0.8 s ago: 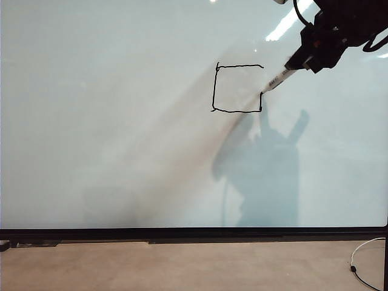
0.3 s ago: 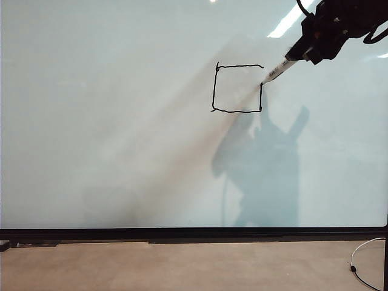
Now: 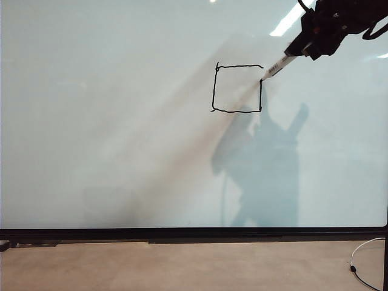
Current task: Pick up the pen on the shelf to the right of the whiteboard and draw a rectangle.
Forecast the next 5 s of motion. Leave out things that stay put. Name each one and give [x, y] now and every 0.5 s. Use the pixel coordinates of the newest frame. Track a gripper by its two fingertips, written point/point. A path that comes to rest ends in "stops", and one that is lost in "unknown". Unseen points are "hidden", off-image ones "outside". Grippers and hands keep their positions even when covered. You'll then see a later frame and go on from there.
white marker pen with black tip: [286, 61] [287, 50] [290, 40] [304, 34] [357, 31] [373, 43] [381, 57] [381, 63] [386, 76] hidden hidden
robot's right gripper: [290, 50]/[292, 48] [291, 40]/[293, 38] [293, 34]/[295, 32] [310, 16]/[313, 14] [375, 10]/[380, 10] outside outside outside outside outside outside

